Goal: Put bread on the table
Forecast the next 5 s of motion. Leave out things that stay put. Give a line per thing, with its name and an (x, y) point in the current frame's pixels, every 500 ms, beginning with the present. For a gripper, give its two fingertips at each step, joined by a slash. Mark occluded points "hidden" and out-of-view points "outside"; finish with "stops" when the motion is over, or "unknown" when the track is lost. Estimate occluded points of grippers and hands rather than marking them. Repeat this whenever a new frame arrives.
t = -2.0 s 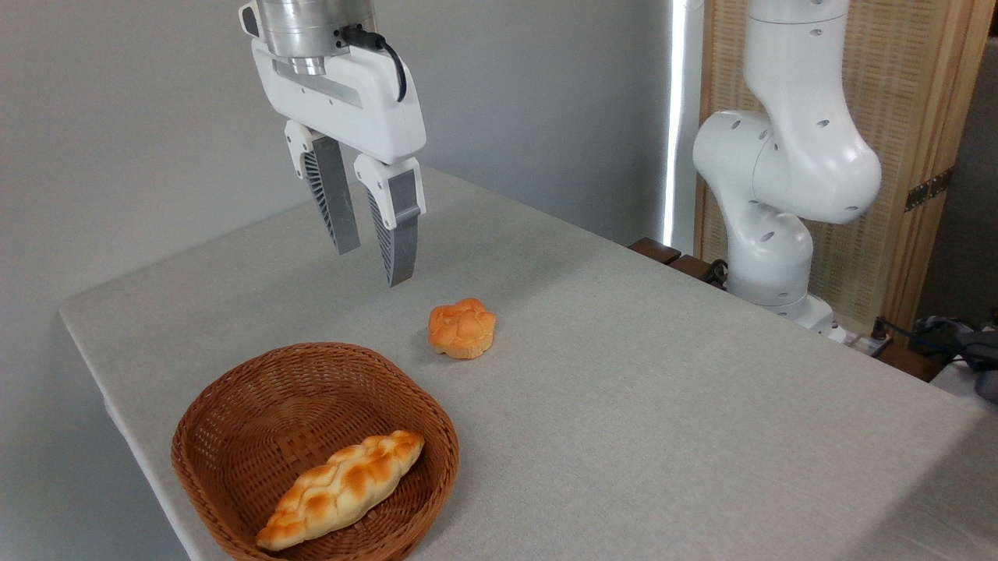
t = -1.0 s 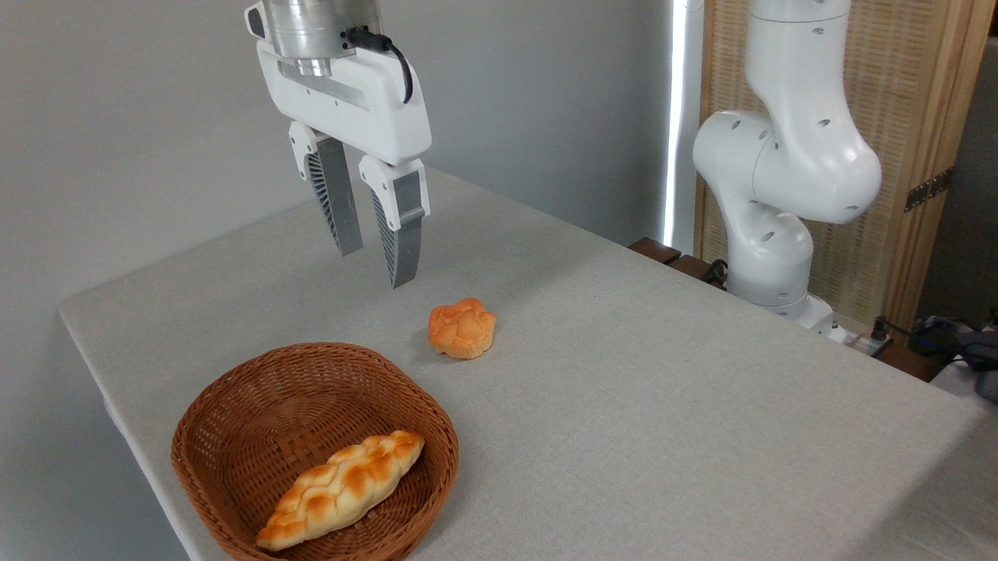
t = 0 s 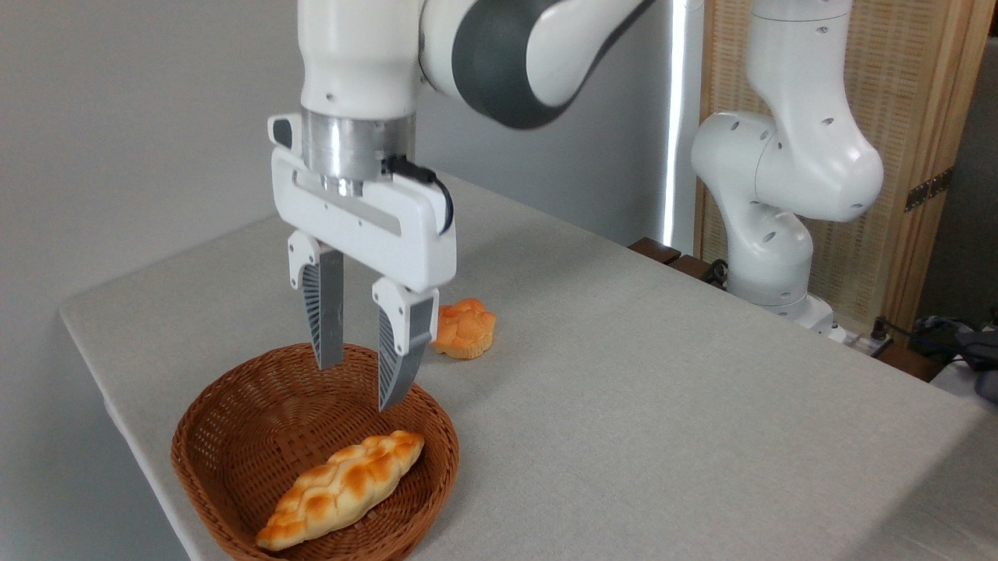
long braided bread: (342, 489) (342, 489) (342, 489) (341, 489) (341, 489) (340, 489) (338, 489) (334, 487) (330, 485) (328, 461) (327, 432)
robot gripper: (331, 365)/(391, 407) (326, 419)/(395, 457) (340, 442)/(405, 477) (346, 456)/(409, 490) (343, 457)/(402, 490) (339, 459)/(395, 491) (338, 459)/(389, 488) (341, 458)/(384, 482) (344, 457)/(378, 475) (343, 432)/(375, 449) (340, 402)/(372, 418)

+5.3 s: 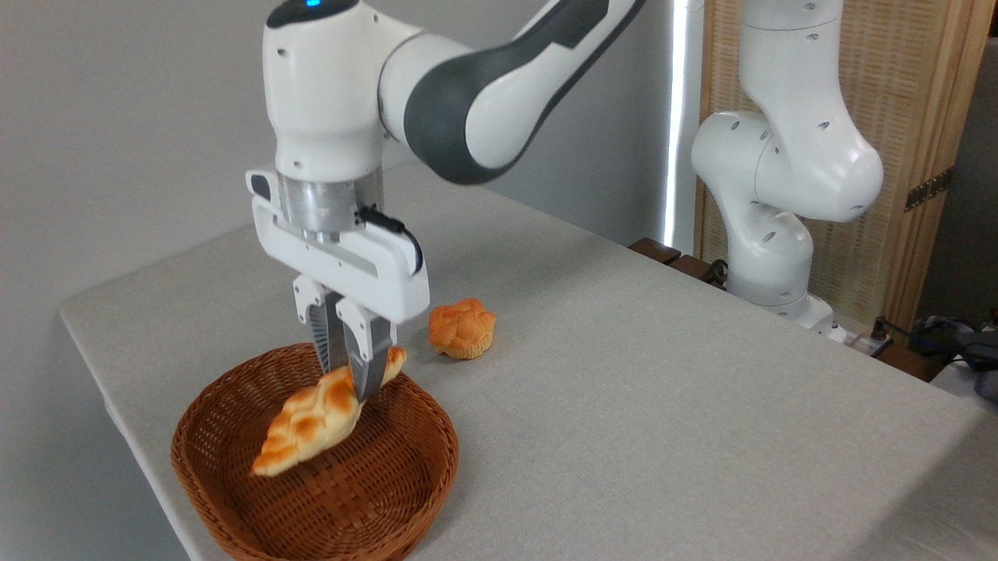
long braided bread: (326, 415) (359, 365) (414, 354) (464, 359) (505, 373) (515, 376) (519, 379) (524, 386) (529, 393) stops
robot gripper: (338, 383)/(370, 399) (374, 335)/(404, 351) (429, 327)/(456, 344) (478, 333)/(502, 352) (518, 348)/(540, 366) (522, 348)/(551, 375) (514, 337)/(548, 370) (503, 321)/(539, 359) (491, 305)/(530, 347) (441, 279)/(484, 319) (391, 252)/(438, 291)

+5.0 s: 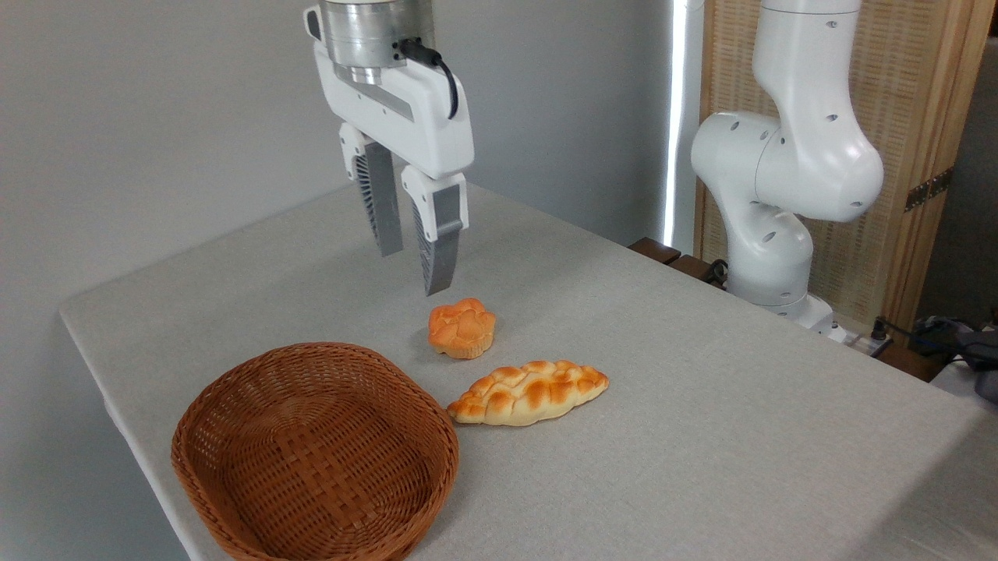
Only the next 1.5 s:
robot gripper: (391, 252)/(438, 291) (357, 254)/(404, 293) stops

